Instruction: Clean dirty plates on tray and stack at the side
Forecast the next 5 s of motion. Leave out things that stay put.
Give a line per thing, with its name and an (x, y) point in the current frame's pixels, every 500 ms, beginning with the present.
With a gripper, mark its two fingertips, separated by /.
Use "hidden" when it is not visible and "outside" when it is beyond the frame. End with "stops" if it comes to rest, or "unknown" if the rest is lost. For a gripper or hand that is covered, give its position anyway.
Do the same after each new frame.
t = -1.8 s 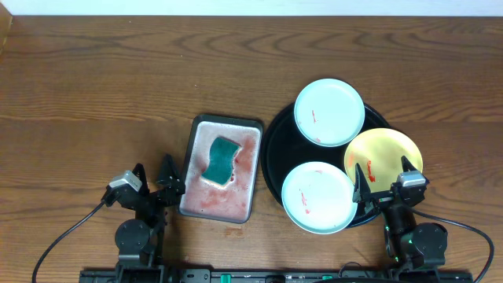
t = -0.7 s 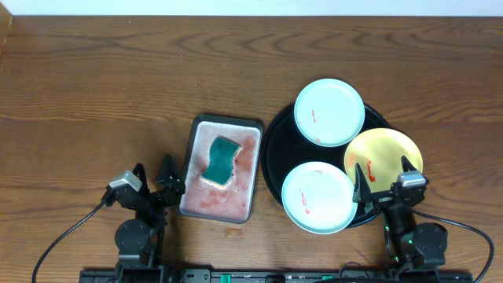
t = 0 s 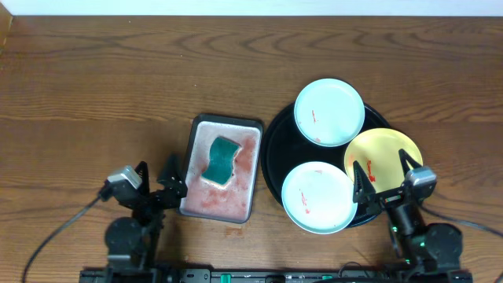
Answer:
green and yellow sponge: (221, 161) (221, 161) (221, 161) (219, 164) (217, 166) (215, 167) (214, 169) (224, 168) (251, 156) (277, 159) (287, 153)
light green plate: (319, 198) (319, 198) (319, 198) (319, 198) (320, 196) (321, 192) (312, 181) (308, 170) (307, 168) (311, 170) (305, 170)
light green plate: (329, 112) (329, 112) (329, 112) (329, 112) (329, 112) (329, 112) (329, 112) (331, 106) (332, 104) (321, 102) (326, 102)
yellow plate: (384, 164) (384, 164) (384, 164) (384, 164) (384, 163) (384, 163) (385, 162) (387, 156) (389, 154) (385, 142) (387, 147)
robot's left gripper: (145, 161)/(172, 154) (153, 159)/(186, 148) (198, 168)/(223, 165) (219, 164)/(223, 164) (216, 166)/(217, 166) (214, 166)/(216, 166) (213, 168)/(215, 168) (225, 168)/(227, 168) (250, 158)/(251, 158) (281, 161)/(283, 162) (285, 154)/(286, 155)
robot's right gripper: (357, 161)/(398, 151) (349, 130)/(389, 127) (341, 134)/(378, 132) (342, 161)/(371, 162) (340, 187)/(360, 191) (346, 199)/(358, 202) (346, 186)/(346, 186) (342, 162)/(342, 162) (341, 173)/(342, 174) (342, 161)/(343, 161) (336, 176)/(338, 176)

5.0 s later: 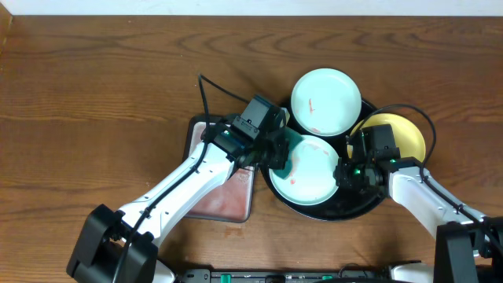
green and yellow sponge: (287, 153) (287, 159) (287, 164) (297, 164) (311, 163) (305, 166) (294, 165) (312, 163) (306, 174) (280, 173) (232, 163)
light green plate: (305, 170) (305, 170) (306, 170) (305, 169) (306, 169) (306, 171) (305, 170) (306, 170) (309, 173) (312, 176) (326, 169)
robot's left gripper: (285, 154)/(286, 155) (295, 168)/(297, 169) (292, 176)/(294, 176) (287, 164)/(289, 164) (316, 162)/(318, 162) (310, 175)/(312, 175) (276, 165)/(277, 165) (316, 168)/(318, 168) (312, 184)/(314, 184) (277, 174)/(279, 174) (220, 146)/(222, 146)
robot's right gripper: (336, 176)/(338, 176) (339, 172)/(339, 172) (340, 171)/(340, 171) (339, 172)/(339, 172) (340, 171)/(340, 171) (341, 171)/(341, 171) (340, 172)/(340, 172) (341, 171)/(341, 171) (343, 171)/(343, 171) (343, 174)/(343, 174) (366, 171)/(366, 171)

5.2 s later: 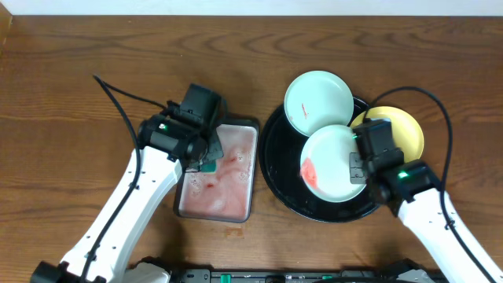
green and yellow sponge: (207, 160) (207, 167) (206, 175) stops
light green plate: (335, 164) (334, 155) (334, 147) (327, 146) (321, 147) (322, 145) (324, 144) (328, 143) (331, 142) (368, 141) (458, 123)
robot's left gripper: (201, 150)/(203, 150) (190, 171)/(216, 165) (188, 173)/(220, 164) stops
robot's right gripper: (371, 159)/(371, 159) (370, 148)/(370, 148) (370, 143)/(370, 143) (358, 141)/(358, 141) (350, 144)/(350, 144) (350, 144)/(350, 144) (350, 144)/(350, 144) (357, 142)/(357, 142) (358, 143)/(358, 143) (391, 139)/(391, 139) outside

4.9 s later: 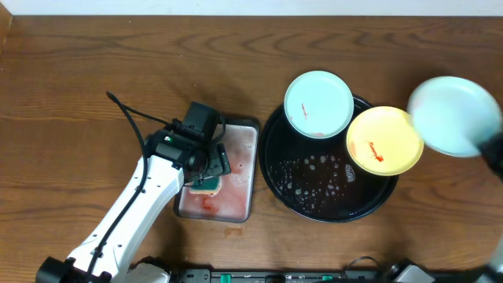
light green plate: (455, 116) (468, 149) (462, 147) stops
yellow plate: (385, 141) (385, 141) (385, 141) (385, 141) (384, 143) (383, 146) (384, 146) (385, 147) (370, 154) (337, 172) (331, 176)
robot's right gripper: (487, 143)/(487, 143) (496, 176)/(496, 177) (443, 120)/(461, 134) (420, 136)/(433, 140) (423, 153)/(423, 153) (405, 164)/(405, 164) (413, 125)/(436, 129) (421, 148)/(421, 148) (402, 163)/(402, 163) (363, 172)/(371, 174) (364, 144)/(376, 144)

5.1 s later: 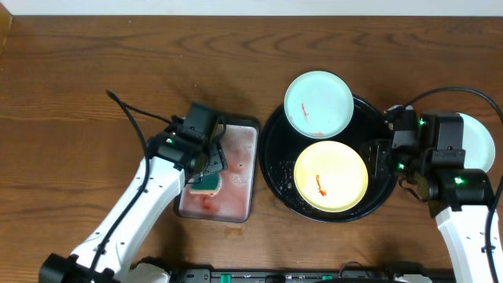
green and yellow sponge: (206, 176) (212, 175) (217, 178) (219, 179) (222, 177) (228, 168) (235, 160) (263, 161) (305, 168) (318, 173) (306, 164)
light green plate: (319, 105) (319, 105) (319, 105) (319, 105) (319, 105) (319, 105) (319, 105) (320, 104) (322, 103) (323, 103) (329, 102)
yellow plate: (331, 176) (331, 176) (331, 176) (331, 176) (331, 176) (331, 176) (331, 176) (328, 175) (324, 173) (322, 172) (318, 169)
robot's left gripper: (188, 166)/(216, 159) (208, 178)/(210, 178) (205, 178)/(224, 174) (213, 165)/(215, 165) (209, 175)/(225, 174) (217, 180)/(219, 180) (222, 163)/(224, 163) (271, 158)/(273, 158) (305, 171)/(306, 171) (313, 178)/(315, 178) (292, 164)/(294, 164)
robot's right gripper: (362, 148)/(375, 147) (361, 152)/(373, 151) (362, 152)/(373, 151) (362, 151)/(372, 151) (363, 152)/(372, 151) (363, 151)/(374, 151) (375, 156)/(384, 158) (361, 173)/(363, 173) (356, 173)/(356, 173) (356, 173)/(356, 173) (352, 173)/(352, 173)

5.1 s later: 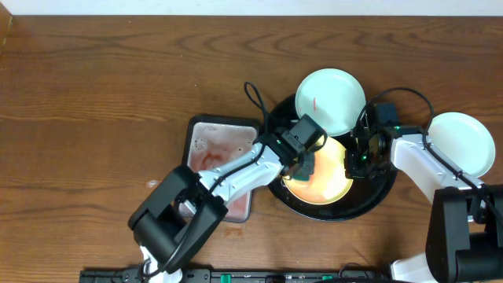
green and yellow sponge: (303, 163) (325, 172) (304, 169) (306, 161) (319, 165) (330, 174) (314, 173) (290, 155) (259, 154) (226, 175) (219, 181)
yellow plate: (317, 169) (318, 170) (318, 169) (316, 167) (317, 168) (320, 169) (319, 169) (316, 166) (319, 165) (329, 164) (329, 167)
robot's left gripper: (301, 162)/(303, 162) (327, 177)/(329, 177) (298, 175)/(300, 174) (294, 159)/(295, 159) (322, 163)/(324, 163) (334, 180)/(335, 180) (303, 178)/(305, 178) (283, 144)/(285, 144) (253, 149)/(255, 149) (209, 179)/(226, 176) (208, 170)/(236, 165)
robot's right gripper: (352, 173)/(352, 173) (352, 173)/(352, 173) (352, 173)/(352, 173) (349, 173)/(349, 173) (352, 171)/(352, 171) (353, 171)/(353, 171) (353, 171)/(353, 171) (350, 171)/(350, 171) (352, 168)/(352, 168) (368, 158)/(368, 158) (365, 157)/(365, 157)

